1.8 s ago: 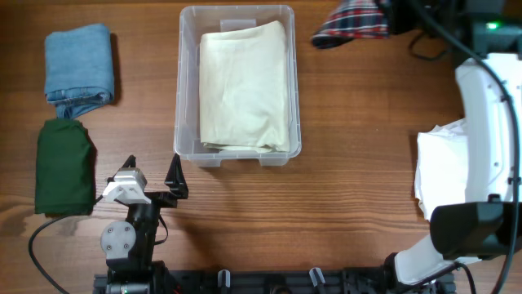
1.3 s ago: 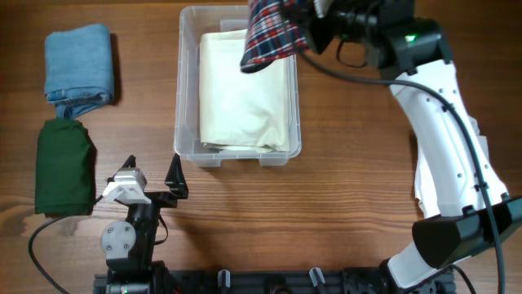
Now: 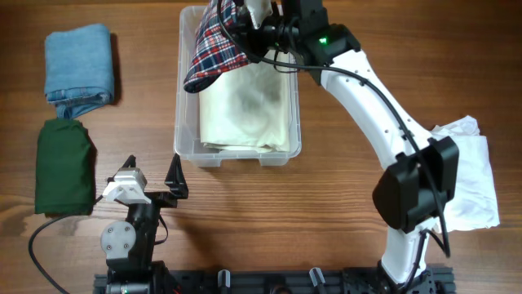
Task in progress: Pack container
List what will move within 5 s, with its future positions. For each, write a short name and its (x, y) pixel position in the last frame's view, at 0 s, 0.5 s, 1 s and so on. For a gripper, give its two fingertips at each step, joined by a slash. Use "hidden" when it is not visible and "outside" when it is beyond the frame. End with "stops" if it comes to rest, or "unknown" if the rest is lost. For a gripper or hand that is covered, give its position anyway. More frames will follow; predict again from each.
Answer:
plaid cloth: (219, 47) (217, 47) (220, 53) (229, 63) (237, 71) stops
robot's right gripper: (224, 33)/(226, 30) (221, 31)/(223, 29) (223, 45)/(224, 44) (237, 65)/(251, 57) (260, 66)/(285, 53) (252, 24)/(253, 24) (249, 47)/(249, 47) (251, 34)/(251, 34) (247, 61)/(247, 61) (249, 71)/(249, 71) (246, 53)/(264, 40)

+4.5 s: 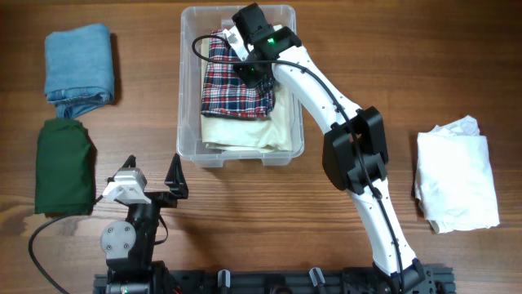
robot's right gripper: (249, 71)/(249, 71) (246, 53)/(264, 40) (345, 31)/(393, 32) (477, 49)/(515, 84) (511, 134)/outside (459, 178)/(466, 221) (481, 196)/(480, 239) (472, 201)/(472, 243) (464, 208)/(466, 248) (462, 201)/(464, 236) (472, 191)/(473, 224)

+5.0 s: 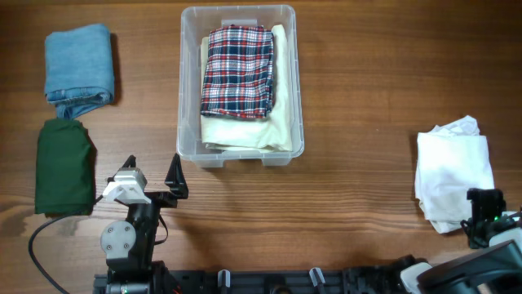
white cloth: (456, 176) (445, 156) (434, 137) (430, 129) (435, 129) (425, 89) (384, 50) (314, 52) (252, 53) (220, 48) (202, 47)
robot's right gripper: (472, 191)/(473, 224) (448, 161)/(448, 182) (434, 164)/(434, 169) (434, 162)/(434, 163) (458, 141)/(458, 141) (449, 84)/(450, 84) (389, 9)/(390, 9) (286, 14)/(287, 13) (254, 38)/(255, 37) (230, 24)/(231, 24) (200, 55)/(200, 55)

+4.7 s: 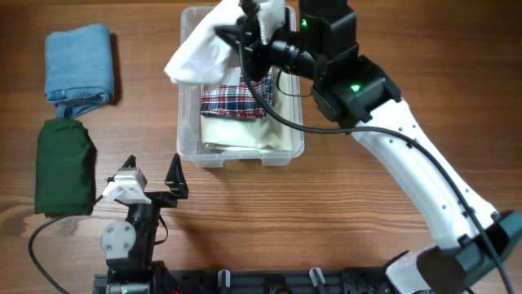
white cloth: (208, 46) (198, 48) (199, 38) (196, 35) (215, 33) (230, 38) (247, 44) (252, 46) stops
robot's right gripper: (216, 32)/(216, 31) (198, 49)/(198, 48) (213, 16)/(213, 15) (207, 18)/(207, 17) (231, 9)/(232, 8) (246, 27)/(246, 27) (282, 33)/(283, 33) (276, 29)/(298, 16) (237, 20)/outside (253, 6)/(253, 5) (252, 31)/(252, 31)

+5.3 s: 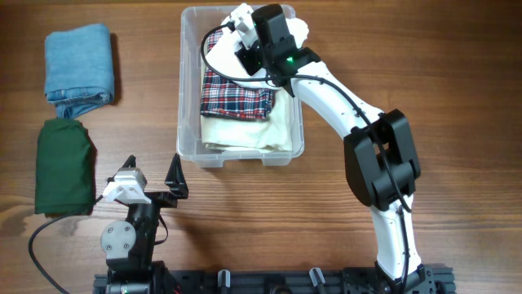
robot's right gripper: (241, 43)/(241, 43) (228, 46)/(229, 45) (227, 58)/(227, 58) (243, 23)/(243, 23) (272, 35)/(272, 35) (247, 60)/(248, 59) (237, 67)/(238, 66) (216, 84)/(216, 84) (223, 47)/(224, 46) (268, 19)/(269, 18) (284, 31)/(284, 31)

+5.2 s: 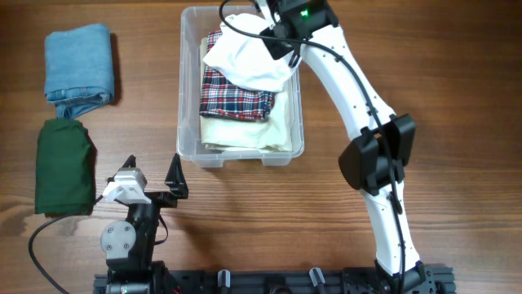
white cloth: (250, 53) (247, 56) (246, 56) (244, 57) (241, 59) (239, 61) stops
robot's right gripper: (280, 40)/(280, 40) (269, 59)/(270, 58) (268, 62)/(269, 61) (267, 61)/(269, 60) (254, 68)/(282, 43) (249, 61)/(278, 35) (214, 58)/(243, 31) (224, 69)/(243, 53) (234, 60)/(237, 58) (224, 68)/(253, 46) (224, 67)/(252, 42)

